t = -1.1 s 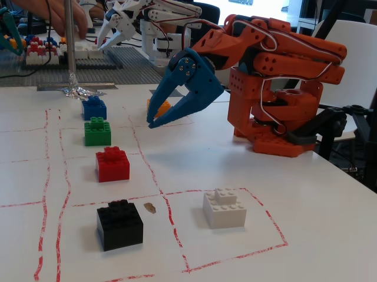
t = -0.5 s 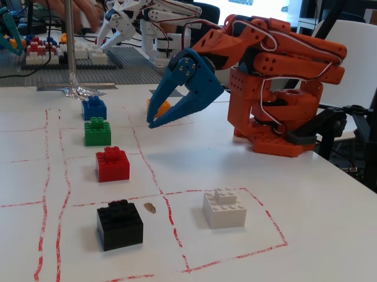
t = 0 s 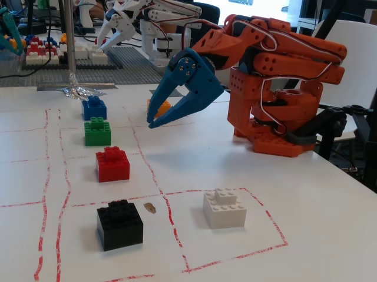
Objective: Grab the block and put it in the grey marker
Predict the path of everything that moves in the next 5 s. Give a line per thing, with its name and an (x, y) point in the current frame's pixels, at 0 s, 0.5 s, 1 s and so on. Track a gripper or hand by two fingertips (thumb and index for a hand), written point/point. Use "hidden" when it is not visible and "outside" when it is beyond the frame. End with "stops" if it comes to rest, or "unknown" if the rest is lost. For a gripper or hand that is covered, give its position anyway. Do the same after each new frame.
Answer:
blue toy block: (94, 109) (94, 109) (94, 109) (94, 109) (94, 109) (94, 109) (94, 109) (94, 109) (94, 109) (100, 101) (106, 91)
blue gripper on orange arm: (148, 122)/(150, 127) (148, 122)/(150, 127) (151, 121)/(153, 126) (136, 99)/(138, 104) (120, 83)/(121, 88) (112, 84)/(121, 93) (106, 88)/(118, 102) (101, 92)/(112, 111) (90, 99)/(98, 116) (93, 97)/(103, 110) (99, 91)/(113, 101)
human hand: outside outside (80, 34)/(92, 35) (78, 44)/(95, 44) (77, 55)/(97, 56) outside outside outside outside outside outside

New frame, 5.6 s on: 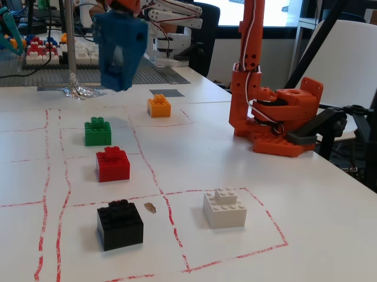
blue toy block: (114, 79) (139, 76) (164, 73) (168, 79) (167, 86) (167, 86) (167, 86) (167, 86) hidden hidden (167, 86)
blue gripper on orange arm: (106, 85)/(125, 90) (130, 82)/(148, 86) (153, 80)/(171, 82) (157, 85)/(175, 87) (155, 92)/(174, 94) (148, 65)/(186, 69) (138, 65)/(164, 66) (144, 90)/(148, 95) (150, 130)/(151, 135) (150, 128)/(151, 133) (150, 125)/(151, 130)
human hand: outside outside outside outside outside (78, 39)/(88, 34) (80, 46)/(94, 41) (85, 46)/(103, 40) (87, 46)/(106, 43) (83, 46)/(99, 46) (80, 47)/(91, 49)

